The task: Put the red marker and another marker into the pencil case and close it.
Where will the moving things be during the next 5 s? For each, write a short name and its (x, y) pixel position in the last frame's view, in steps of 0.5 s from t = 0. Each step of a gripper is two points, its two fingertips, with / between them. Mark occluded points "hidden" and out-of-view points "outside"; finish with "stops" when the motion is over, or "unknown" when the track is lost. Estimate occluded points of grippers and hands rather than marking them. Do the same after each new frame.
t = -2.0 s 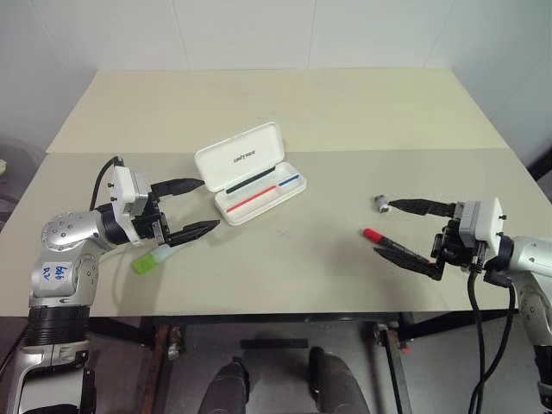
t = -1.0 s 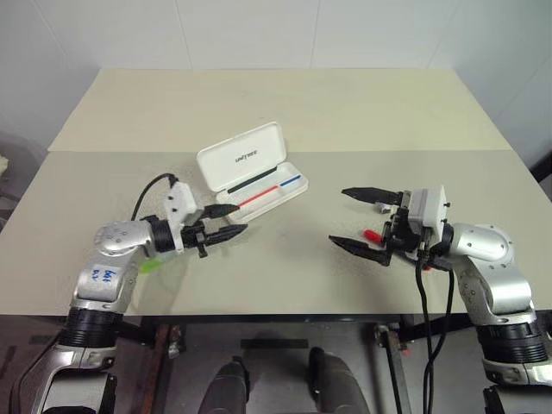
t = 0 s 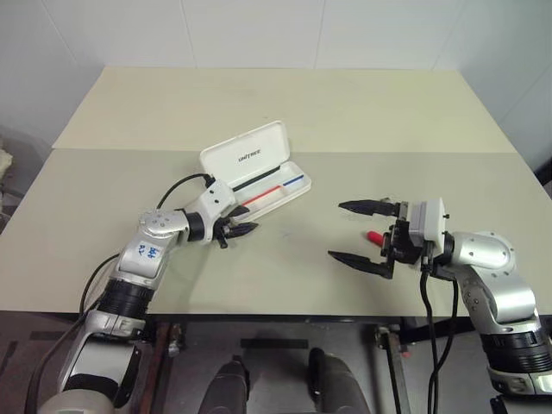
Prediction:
white pencil case: (255, 173) (255, 173) (278, 187) (285, 207) (282, 208) (281, 208) (282, 208) (279, 208) (275, 208) stops
red and black marker: (401, 252) (401, 252) (403, 252) (400, 251) (400, 250) (399, 250) (399, 249) (396, 247) (358, 233) (303, 211) (275, 213)
left gripper: (250, 210)/(259, 224) (258, 210)/(261, 218) (267, 224)/(271, 231) (265, 245)/(268, 252) (269, 242)/(270, 262) (270, 233)/(272, 275) (253, 224)/(257, 270) (228, 213)/(234, 260) (218, 210)/(226, 256) (213, 209)/(223, 254) (206, 214)/(218, 257)
right gripper: (338, 204)/(328, 252) (348, 194)/(336, 241) (349, 190)/(335, 237) (347, 189)/(333, 236) (343, 189)/(330, 236) (349, 194)/(336, 238) (372, 214)/(360, 245) (395, 239)/(388, 256) (361, 230)/(357, 241) (308, 206)/(306, 219) (277, 208)/(277, 219)

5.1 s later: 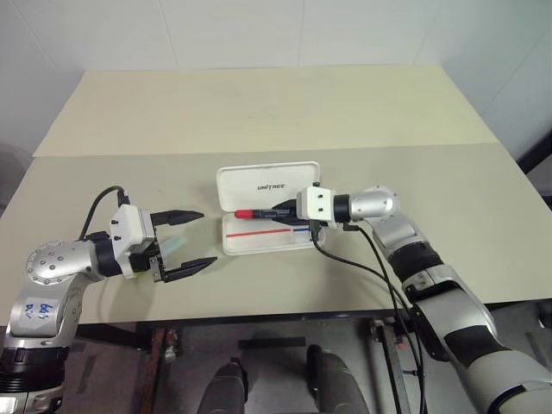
green highlighter: (156, 256) (153, 257) (152, 257) (157, 253) (155, 251) (159, 247) (191, 240) (241, 232) (254, 236) (265, 239) (265, 237)
left gripper: (204, 215)/(217, 258) (199, 216)/(214, 259) (162, 230)/(182, 267) (115, 245)/(140, 271) (136, 247)/(152, 263) (150, 247)/(161, 258) (181, 238)/(191, 253) (233, 225)/(239, 243) (248, 222)/(251, 244) (261, 219)/(263, 246) (265, 213)/(267, 250)
right gripper: (271, 208)/(271, 219) (267, 202)/(270, 238) (282, 206)/(286, 254) (302, 199)/(303, 247) (307, 206)/(311, 256) (310, 210)/(314, 261) (314, 214)/(316, 263) (317, 216)/(313, 265) (322, 215)/(315, 263) (327, 212)/(315, 261) (333, 201)/(316, 244)

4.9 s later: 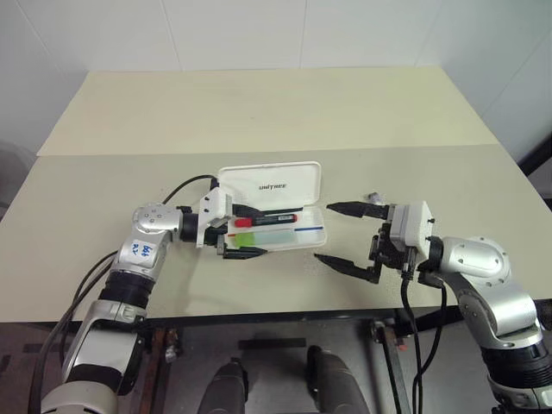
small purple-gray eraser: (375, 201) (375, 201) (375, 201) hidden hidden hidden (372, 201) (364, 198) (325, 229) (306, 239) (309, 233)
left gripper: (266, 214)/(267, 251) (263, 207)/(267, 248) (248, 195)/(252, 238) (245, 194)/(249, 238) (244, 194)/(248, 238) (245, 195)/(248, 239) (245, 196)/(249, 240) (245, 195)/(250, 239) (244, 199)/(249, 242) (244, 202)/(249, 245) (244, 203)/(249, 247)
right gripper: (326, 206)/(313, 254) (361, 179)/(329, 203) (387, 181)/(351, 186) (374, 183)/(350, 184) (357, 185)/(347, 185) (390, 176)/(361, 180) (385, 198)/(354, 201) (372, 197)/(358, 201) (326, 225)/(322, 234) (307, 233)/(305, 244) (308, 225)/(307, 239)

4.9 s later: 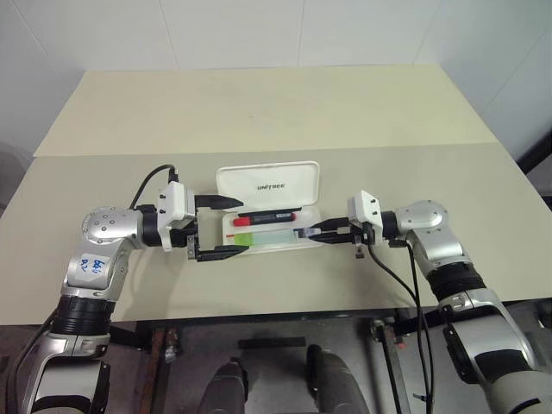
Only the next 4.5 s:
white pencil case: (271, 208) (271, 208) (273, 208) (273, 208) (273, 208) (275, 211) (277, 225) stops
left gripper: (244, 204)/(249, 248) (244, 203)/(250, 247) (238, 203)/(243, 244) (221, 192)/(222, 203) (209, 166)/(210, 170) (230, 161)/(231, 165) (255, 208)/(256, 211) (271, 225)/(272, 229) (256, 223)/(258, 233) (223, 215)/(230, 236)
right gripper: (310, 227)/(308, 237) (303, 220)/(304, 248) (318, 198)/(316, 238) (337, 193)/(332, 236) (340, 190)/(333, 233) (338, 190)/(330, 232) (338, 188)/(329, 230) (337, 189)/(326, 230) (342, 191)/(329, 231) (354, 196)/(339, 234)

